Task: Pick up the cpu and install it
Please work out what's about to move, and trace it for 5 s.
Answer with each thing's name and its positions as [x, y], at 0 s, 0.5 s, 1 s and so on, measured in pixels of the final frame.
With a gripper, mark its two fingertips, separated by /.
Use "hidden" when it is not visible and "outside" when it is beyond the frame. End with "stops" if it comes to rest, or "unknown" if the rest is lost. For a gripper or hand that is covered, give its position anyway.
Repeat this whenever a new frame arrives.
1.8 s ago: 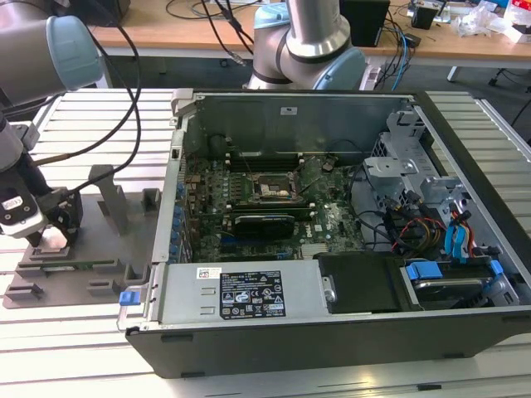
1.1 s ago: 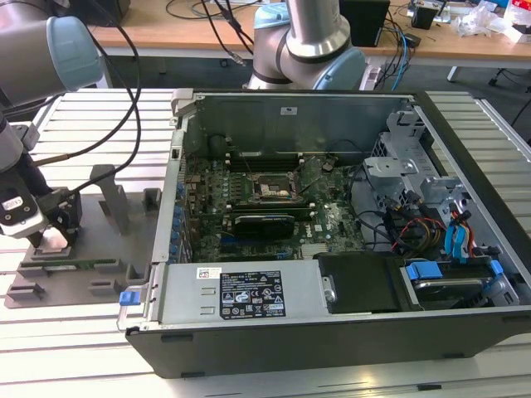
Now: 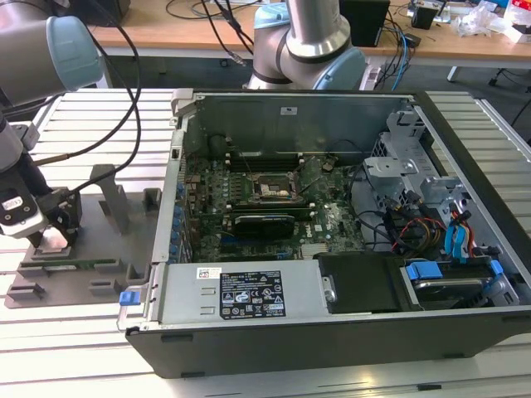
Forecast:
square silver CPU: [53, 240] [51, 237] [48, 234] [46, 231] [44, 229] [41, 226] [40, 224] [37, 221] [35, 219] [31, 215] [29, 212]
gripper: [84, 250]/[57, 253] [82, 247]/[55, 251] [80, 244]/[52, 248] [78, 242]/[50, 246] [77, 240]/[48, 244] [75, 238]/[46, 241] [74, 236]/[44, 239] [72, 234]/[43, 237] [70, 231]/[41, 235] [68, 228]/[38, 232] [66, 225]/[35, 229]

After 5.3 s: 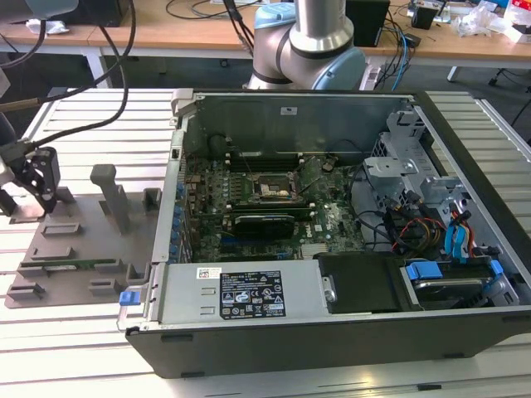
square silver CPU: [27, 211] [23, 206] [20, 201] [17, 196] [14, 192] [11, 187] [8, 182] [4, 175] [1, 169] [0, 159] [0, 146]
gripper: [65, 224]/[34, 227] [62, 220]/[31, 223] [59, 216]/[27, 219] [56, 212]/[24, 216] [54, 208]/[21, 212] [51, 205]/[17, 208] [47, 200]/[13, 203] [44, 195]/[9, 199] [41, 191]/[5, 194] [37, 186]/[1, 189] [37, 173]/[1, 177]

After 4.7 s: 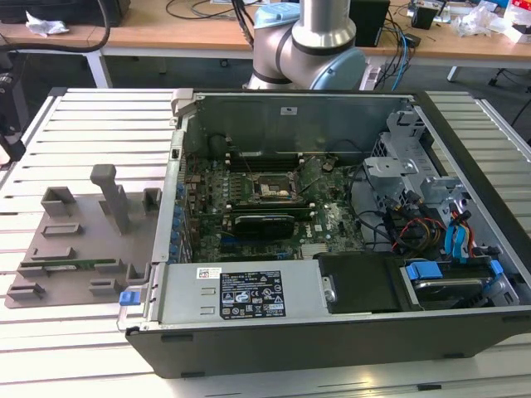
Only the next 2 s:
square silver CPU: [0, 155] [0, 140] [1, 130] [2, 128] [4, 126]
gripper: [36, 182]/[0, 186] [37, 166]/[1, 169] [34, 153]/outside [34, 152]/outside [44, 152]/[8, 155]

